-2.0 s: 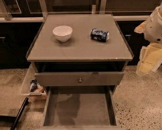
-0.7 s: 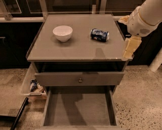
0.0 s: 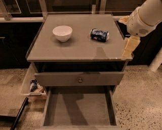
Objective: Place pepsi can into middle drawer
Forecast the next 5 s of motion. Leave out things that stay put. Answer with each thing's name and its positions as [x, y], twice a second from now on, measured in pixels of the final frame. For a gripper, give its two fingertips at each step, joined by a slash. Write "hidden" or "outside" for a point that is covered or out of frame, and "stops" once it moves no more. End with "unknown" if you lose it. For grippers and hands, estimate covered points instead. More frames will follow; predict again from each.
white gripper with yellow fingers: [123, 59]/[119, 21] [116, 56]/[115, 22] [111, 54]/[112, 24] [110, 53]/[112, 25] [110, 52]/[113, 24] [107, 46]/[112, 21] [105, 41]/[112, 19] [102, 42]/[108, 21] [99, 42]/[105, 24] [97, 41]/[102, 27] [96, 40]/[98, 30]

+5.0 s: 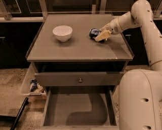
blue pepsi can: [98, 35] [99, 35] [99, 34] [100, 36] [103, 36] [107, 37] [110, 43] [112, 53] [112, 60] [109, 70] [105, 80]
white gripper with yellow fingers: [96, 40]/[98, 30] [96, 38]/[98, 30] [97, 37]/[99, 29] [98, 38]/[100, 30] [101, 39]/[103, 30] [105, 41]/[106, 31] [108, 47]/[109, 36] [110, 58]/[111, 46] [111, 64]/[111, 52] [107, 75]/[108, 63] [104, 86]/[105, 73]

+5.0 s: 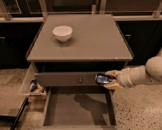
blue pepsi can: [105, 80] [103, 83] [96, 92] [94, 96] [94, 97] [91, 99] [89, 101] [88, 103] [89, 104] [89, 104] [88, 106]
white gripper with yellow fingers: [104, 86]/[105, 73] [102, 89]/[103, 77] [95, 97]/[97, 86] [93, 101]/[95, 90] [92, 102]/[95, 91] [90, 104]/[93, 94] [87, 106]/[91, 96] [86, 107]/[90, 98] [86, 108]/[90, 99] [86, 108]/[90, 99] [86, 111]/[89, 100]

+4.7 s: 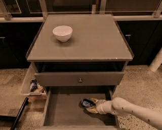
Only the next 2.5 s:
blue pepsi can: [89, 104] [88, 107] [89, 109] stops
white gripper with yellow fingers: [86, 108]/[90, 99] [86, 112]/[89, 101] [87, 119]/[93, 96] [91, 118]/[99, 93] [97, 118]/[105, 90] [104, 116]/[109, 85]

